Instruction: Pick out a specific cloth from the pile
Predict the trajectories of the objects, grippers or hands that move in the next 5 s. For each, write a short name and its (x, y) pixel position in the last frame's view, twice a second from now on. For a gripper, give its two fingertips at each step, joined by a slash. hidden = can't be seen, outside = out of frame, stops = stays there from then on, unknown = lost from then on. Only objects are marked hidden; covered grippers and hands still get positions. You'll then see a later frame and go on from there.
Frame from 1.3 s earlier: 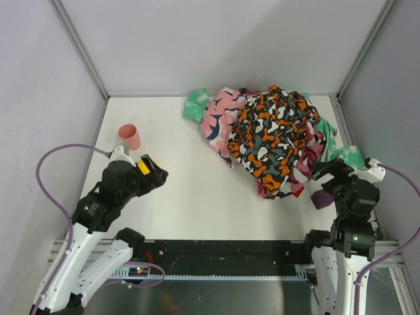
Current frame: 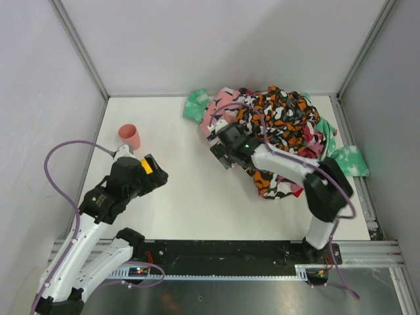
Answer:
red cloth: (270, 164) (270, 164) (270, 164) (270, 164) (269, 163) (268, 162) (267, 161) (265, 160) (209, 140) (203, 112) (188, 113)
orange and black camouflage cloth: (274, 136) (269, 134) (267, 133) (281, 134) (300, 141) (306, 143) (309, 144) (311, 145) (313, 148) (316, 151) (316, 158)
pink and navy patterned cloth: (222, 121) (222, 116) (224, 110) (251, 98) (275, 98) (279, 99) (283, 99) (286, 99) (291, 102) stops
green tie-dye cloth: (200, 108) (200, 108) (202, 109) (217, 113) (231, 109) (235, 105) (237, 104) (239, 104) (245, 99) (247, 106) (245, 109)
magenta camouflage cloth: (293, 164) (293, 164) (291, 166) (285, 175) (283, 177) (283, 177) (283, 177) (283, 177) (278, 177) stops
left gripper: (148, 156)/(167, 176) (148, 156)/(167, 176) (149, 155)/(167, 176) (153, 151)/(170, 173) (177, 142)/(191, 166) (211, 132)/(221, 156) (232, 131)/(239, 153) (244, 139)/(249, 156) (210, 114)/(211, 119) (195, 76)/(194, 81) (182, 74)/(180, 79)
right gripper: (212, 148)/(228, 168) (211, 144)/(221, 156) (223, 129)/(226, 133) (280, 107)/(283, 111) (317, 124)/(319, 129) (318, 131)/(320, 136) (321, 133)/(324, 137) (323, 134)/(326, 139) (325, 135)/(327, 140) (326, 136)/(329, 140) (327, 133)/(333, 142)

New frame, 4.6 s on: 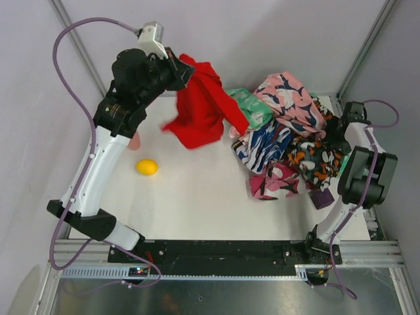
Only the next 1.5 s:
red cloth: (203, 105) (183, 115) (175, 124) (176, 126)
orange and black camouflage cloth: (316, 152) (315, 160) stops
left gripper: (192, 67)/(190, 72) (179, 77)/(177, 82) (181, 78)/(184, 95) (169, 112)/(181, 134)
right gripper: (326, 136)/(329, 140) (327, 133)/(334, 143) (320, 143)/(332, 157) (311, 163)/(325, 176)

